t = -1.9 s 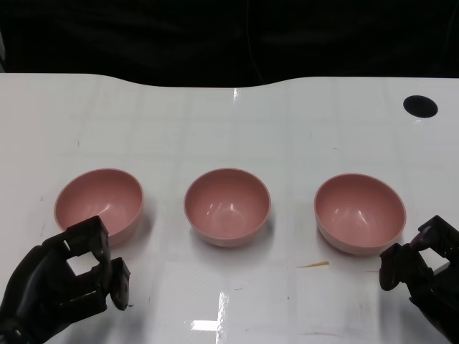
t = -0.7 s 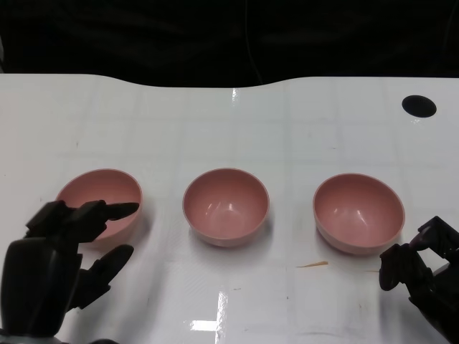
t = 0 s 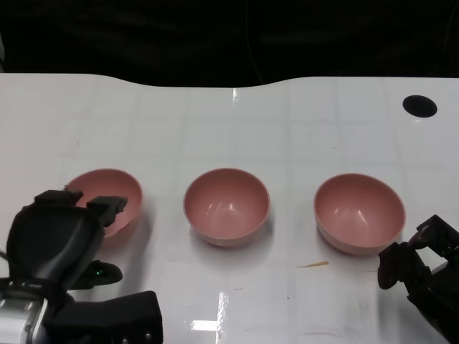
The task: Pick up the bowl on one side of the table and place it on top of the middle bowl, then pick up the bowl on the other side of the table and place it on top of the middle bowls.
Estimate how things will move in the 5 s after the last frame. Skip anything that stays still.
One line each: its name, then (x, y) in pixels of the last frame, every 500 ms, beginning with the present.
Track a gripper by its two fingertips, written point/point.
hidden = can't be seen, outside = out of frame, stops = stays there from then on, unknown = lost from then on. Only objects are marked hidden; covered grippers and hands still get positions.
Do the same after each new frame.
pink bowl: (99, 207) (99, 207) (100, 202) (100, 196) (115, 197) (143, 173) (177, 152) (208, 153) (219, 165) (226, 178) (232, 185)
left gripper: (121, 275)/(125, 202) (119, 262)/(123, 207) (119, 247)/(125, 203) (119, 231)/(126, 199) (132, 230)/(136, 200) (152, 216)/(157, 186) (174, 203)/(187, 180) (200, 205)/(215, 183) (211, 215)/(226, 191) (219, 226)/(233, 201) (225, 231)/(239, 205)

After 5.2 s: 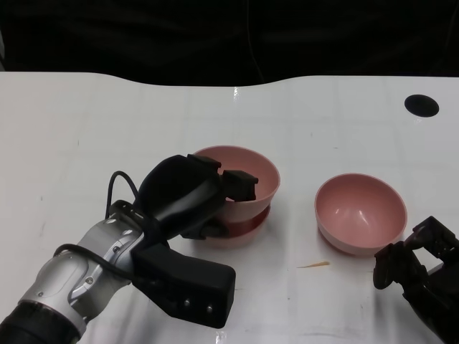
pink bowl: (234, 184) (233, 186) (232, 189) (230, 194) (227, 197) (225, 196) (221, 201) stops
left gripper: (227, 230)/(241, 204) (227, 232)/(241, 206) (226, 236)/(245, 211) (222, 241)/(247, 215) (219, 244)/(247, 218) (227, 247)/(251, 213) (242, 258)/(258, 203) (241, 262)/(258, 203) (241, 265)/(258, 202) (243, 264)/(261, 198) (237, 239)/(255, 189)

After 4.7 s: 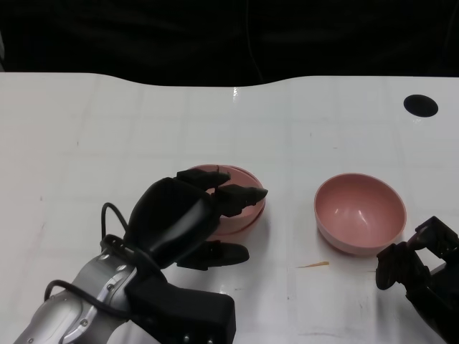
pink bowl: (360, 214) (360, 214) (360, 214) (360, 214) (360, 214) (360, 214) (360, 214) (361, 212) (361, 208) (346, 188) (312, 152)
left gripper: (248, 254)/(267, 191) (229, 228)/(247, 187) (190, 226)/(192, 188) (131, 308)/(110, 269) (126, 326)/(108, 280) (127, 326)/(110, 279) (126, 319)/(110, 271) (127, 314)/(111, 265) (130, 311)/(112, 262) stops
right gripper: (382, 288)/(402, 252) (382, 288)/(404, 252) (382, 288)/(404, 252) (389, 288)/(409, 251) (398, 278)/(420, 242) (379, 251)/(366, 204) (362, 273)/(344, 215) (352, 274)/(332, 216) (347, 260)/(327, 213) (332, 237)/(317, 201) (306, 205)/(297, 173)

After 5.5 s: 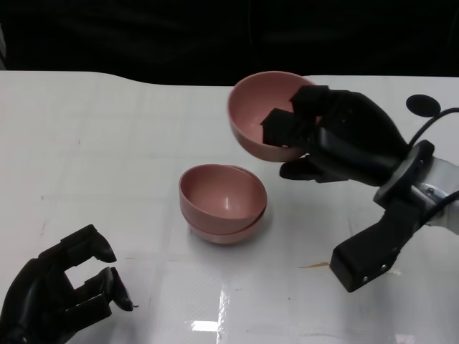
pink bowl: (278, 117) (256, 135) (234, 153) (218, 166) (220, 168) (217, 175) (214, 183) (213, 192) (218, 191) stops
right gripper: (280, 172)/(277, 145) (263, 187)/(254, 162) (246, 203)/(232, 180) (234, 214)/(215, 193) (236, 215)/(216, 196) (234, 221)/(212, 201) (235, 230)/(202, 200) (236, 242)/(191, 196) (244, 240)/(195, 183) (259, 241)/(214, 179) (272, 220)/(240, 161)

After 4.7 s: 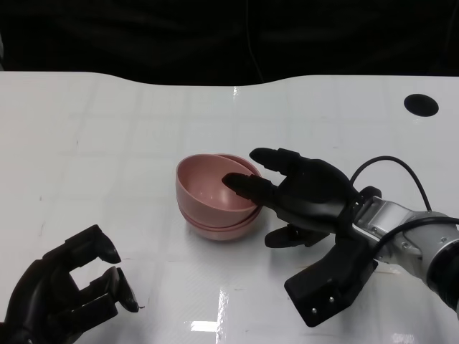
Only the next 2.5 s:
left gripper: (136, 311)/(118, 262) (137, 310)/(119, 262) (136, 309)/(118, 260) (129, 309)/(111, 259) (125, 308)/(107, 259) (124, 307)/(105, 258)
right gripper: (265, 242)/(222, 179) (277, 206)/(251, 149) (340, 198)/(323, 182) (347, 273)/(345, 238) (351, 305)/(355, 269) (355, 306)/(359, 272)

